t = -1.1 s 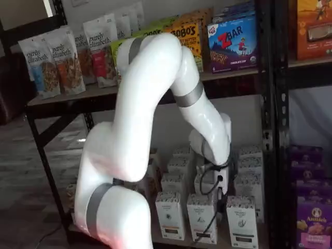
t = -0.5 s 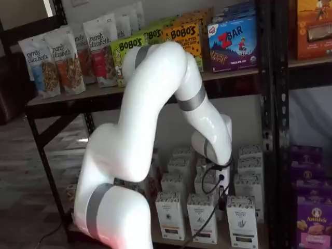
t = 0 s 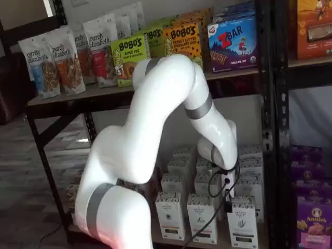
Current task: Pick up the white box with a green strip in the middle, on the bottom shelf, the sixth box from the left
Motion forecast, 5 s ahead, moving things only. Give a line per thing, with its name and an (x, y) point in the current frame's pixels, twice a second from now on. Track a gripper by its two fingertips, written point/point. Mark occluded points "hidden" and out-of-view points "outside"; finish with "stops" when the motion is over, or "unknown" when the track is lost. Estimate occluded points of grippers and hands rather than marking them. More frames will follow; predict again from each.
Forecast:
white box with green strip: (242, 223) (242, 223) (242, 223) (242, 223) (242, 223) (242, 223) (242, 224) (237, 226) (229, 227) (221, 228) (216, 228)
gripper: (228, 207)/(229, 188) (231, 209)/(232, 191) (232, 210)/(233, 192) (234, 213)/(235, 196) (235, 213)/(235, 198) (236, 212)/(236, 198) (236, 211)/(236, 200) (235, 214)/(235, 202) (229, 217)/(230, 205) (218, 219)/(219, 206) (205, 214)/(207, 201)

